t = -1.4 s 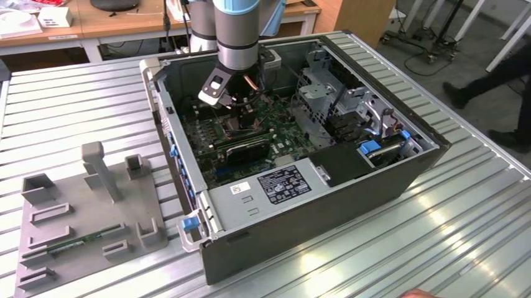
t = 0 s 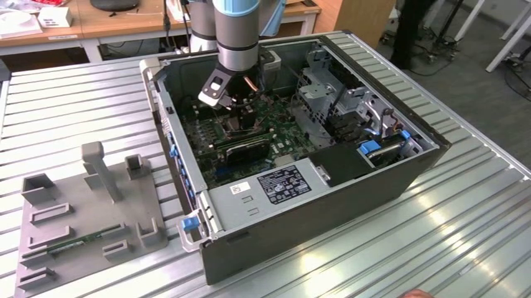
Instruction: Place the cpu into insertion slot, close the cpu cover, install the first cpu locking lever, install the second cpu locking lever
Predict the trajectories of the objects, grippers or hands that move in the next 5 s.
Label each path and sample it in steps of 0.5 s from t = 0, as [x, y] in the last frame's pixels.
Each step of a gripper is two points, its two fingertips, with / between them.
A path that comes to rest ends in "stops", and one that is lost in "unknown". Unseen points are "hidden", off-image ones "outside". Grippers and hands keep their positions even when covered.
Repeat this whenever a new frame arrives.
gripper: [245, 134]/[236, 119] [245, 133]/[236, 117] [245, 129]/[236, 113] [245, 123]/[236, 108] [246, 117]/[236, 102] [246, 115]/[237, 100] stops

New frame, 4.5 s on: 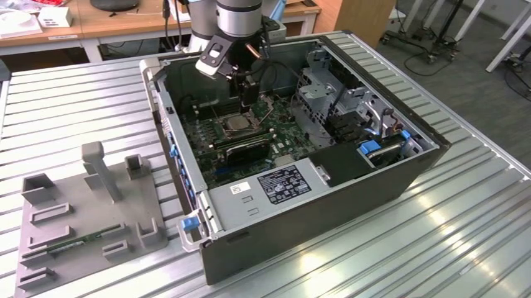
gripper: [246, 114]/[237, 98] [245, 113]/[238, 101] [243, 111]/[239, 104] [242, 108]/[241, 107] [241, 107]/[241, 107] [241, 107]/[241, 107] [241, 108]/[241, 108] stops

